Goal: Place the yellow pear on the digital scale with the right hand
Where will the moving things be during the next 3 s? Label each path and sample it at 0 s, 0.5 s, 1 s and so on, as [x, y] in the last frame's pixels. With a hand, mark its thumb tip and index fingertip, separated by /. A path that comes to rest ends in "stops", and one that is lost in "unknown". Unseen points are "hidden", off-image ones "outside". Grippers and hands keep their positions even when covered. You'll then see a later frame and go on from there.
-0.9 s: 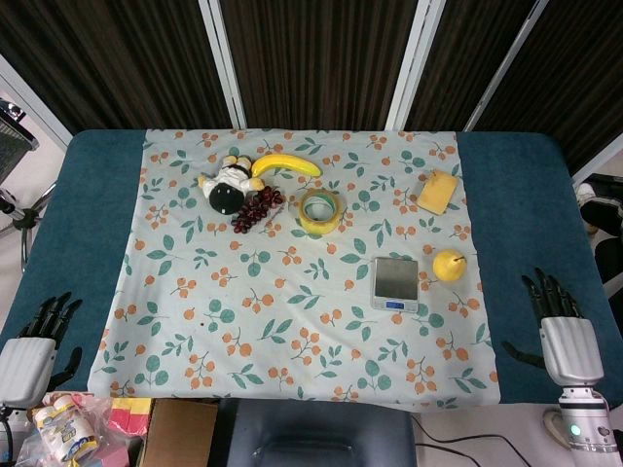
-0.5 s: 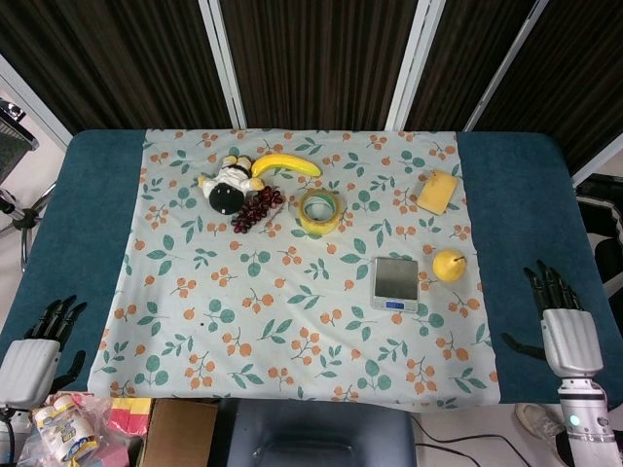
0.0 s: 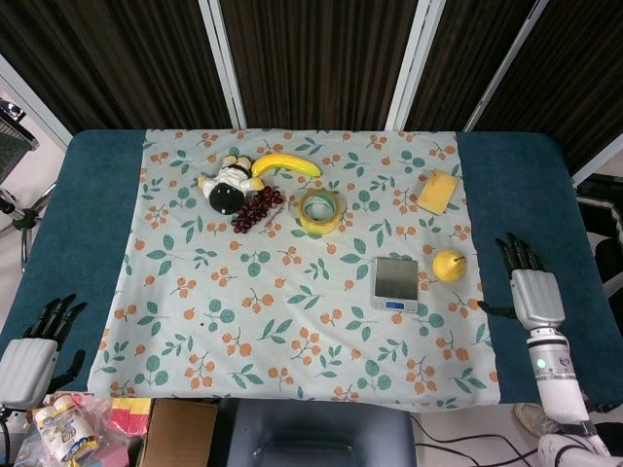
yellow pear: [449, 265] [449, 265] [449, 265] [441, 265] [411, 277] [397, 272] [398, 271]
right robot hand: [478, 303]/[496, 239] [447, 283]/[458, 225] [436, 282]/[444, 239] [428, 280]/[438, 246] [400, 294]/[404, 258] [394, 299]/[394, 242] [405, 301]/[407, 235]

